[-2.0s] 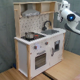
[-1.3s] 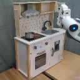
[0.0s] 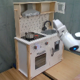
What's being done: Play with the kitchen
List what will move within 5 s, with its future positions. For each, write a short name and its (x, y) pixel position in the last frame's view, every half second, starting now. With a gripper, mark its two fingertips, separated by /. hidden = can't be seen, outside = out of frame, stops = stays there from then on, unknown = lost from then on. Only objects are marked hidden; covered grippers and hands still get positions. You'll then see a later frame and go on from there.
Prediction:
gripper: (54, 21)/(55, 26) (50, 28)/(53, 32) (47, 35)/(52, 37) (46, 40)/(52, 40) (47, 44)/(52, 43) (47, 48)/(52, 47) (48, 50)/(52, 49) (48, 49)/(53, 49) (49, 49)/(53, 50) (49, 49)/(53, 51) (49, 50)/(53, 52)

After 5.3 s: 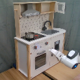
gripper: (50, 50)/(52, 53) (50, 50)/(52, 54) (50, 49)/(51, 54) (50, 48)/(50, 53) (49, 47)/(49, 53) (48, 48)/(48, 54) (47, 49)/(46, 55) (44, 48)/(44, 54) (43, 48)/(43, 53) (43, 51)/(43, 51) (44, 52)/(44, 52)

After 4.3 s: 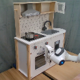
white oven door with window and gray handle: (40, 61) (41, 62) (42, 63) (43, 64) (45, 66) (45, 66) stops
gripper: (43, 51)/(43, 51) (44, 52)/(44, 52) (45, 53)/(45, 53) (46, 55)/(46, 55) (47, 57)/(47, 57) (46, 55)/(46, 59) (45, 54)/(45, 61) (43, 56)/(43, 62) (43, 58)/(43, 65) (44, 58)/(44, 64) (44, 57)/(44, 63)

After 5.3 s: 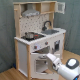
gripper: (44, 56)/(45, 61) (44, 51)/(46, 56) (44, 46)/(46, 51) (44, 40)/(47, 45) (44, 34)/(48, 39) (45, 33)/(50, 38) (47, 32)/(52, 37) (49, 32)/(55, 37) (51, 35)/(58, 39) (52, 39)/(59, 42) (53, 43)/(60, 46)

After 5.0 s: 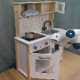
white oven door with window and gray handle: (45, 67) (45, 67) (45, 67) (45, 67) (45, 67) (45, 67) (45, 67) (45, 67) (45, 69) (44, 70) (44, 70)
gripper: (53, 43)/(60, 46) (53, 46)/(60, 49) (53, 48)/(60, 50) (54, 50)/(57, 51) (54, 51)/(54, 51) (53, 52)/(53, 52) (52, 54)/(52, 54) (52, 57)/(52, 57) (53, 59)/(53, 59) (55, 61)/(55, 61) (54, 60)/(55, 60)

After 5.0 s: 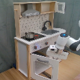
gripper: (54, 60)/(55, 60) (50, 59)/(58, 61) (50, 57)/(57, 59) (50, 55)/(57, 57) (49, 51)/(56, 53) (49, 48)/(56, 50) (50, 45)/(57, 47) (50, 43)/(57, 44) (50, 42)/(56, 43) (49, 42)/(56, 42) (50, 42)/(55, 42)

